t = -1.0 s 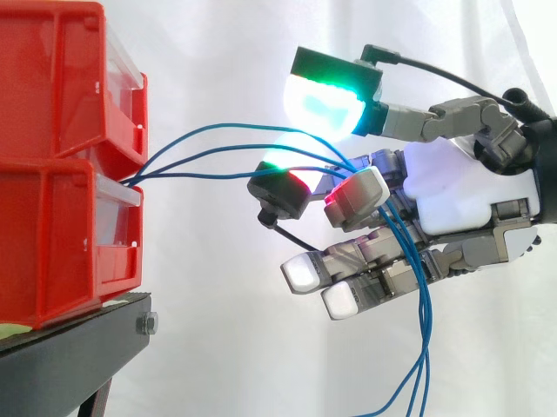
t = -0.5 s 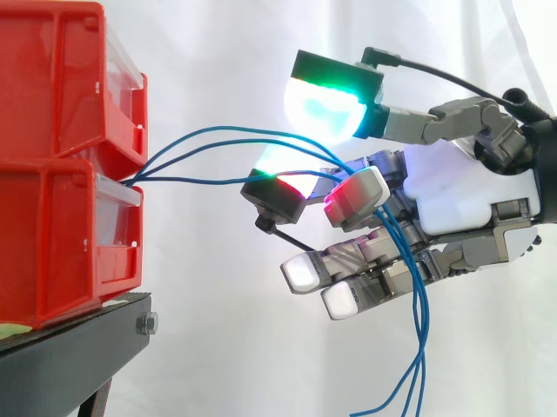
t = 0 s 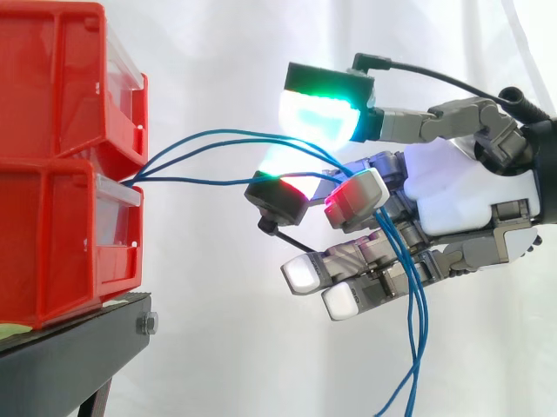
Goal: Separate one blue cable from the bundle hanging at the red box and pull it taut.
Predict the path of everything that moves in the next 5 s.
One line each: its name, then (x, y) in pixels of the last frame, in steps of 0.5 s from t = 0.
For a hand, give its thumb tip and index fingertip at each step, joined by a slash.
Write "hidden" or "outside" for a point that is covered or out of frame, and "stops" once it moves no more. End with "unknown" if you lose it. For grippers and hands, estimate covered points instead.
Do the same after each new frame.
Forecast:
blue cable: (355, 177) (354, 177) (362, 166) (369, 164) (372, 171) (379, 178) (377, 177) (375, 177) (375, 177) (380, 177) (384, 177)
blue cable: (361, 187) (354, 181) (348, 191) (355, 197) (370, 195) (383, 194) (364, 214) (308, 243) (257, 269) (224, 277) (222, 275)
blue cable: (354, 190) (322, 234) (312, 255) (325, 252) (342, 242) (355, 240) (351, 238) (336, 250) (311, 258) (193, 298) (187, 300)
five-fingered robot hand: (305, 129)/(293, 155) (315, 129)/(304, 155) (336, 129)/(326, 157) (347, 131)/(335, 158) (347, 133)/(332, 159) (349, 134)/(331, 160) (351, 136)/(333, 162) (353, 138)/(334, 165) stops

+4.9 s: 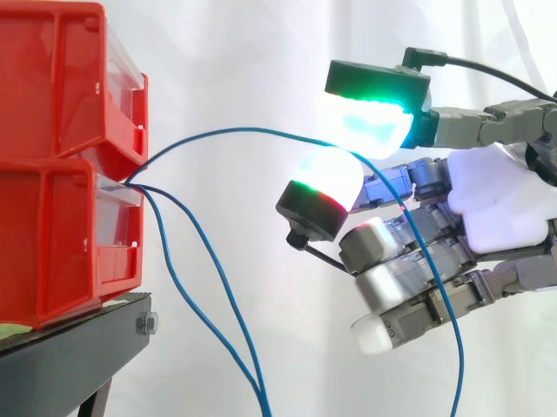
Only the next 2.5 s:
blue cable: (381, 177) (397, 176) (394, 183) stops
five-fingered robot hand: (356, 136)/(336, 163) (355, 136)/(335, 163) (358, 150)/(339, 177) stops

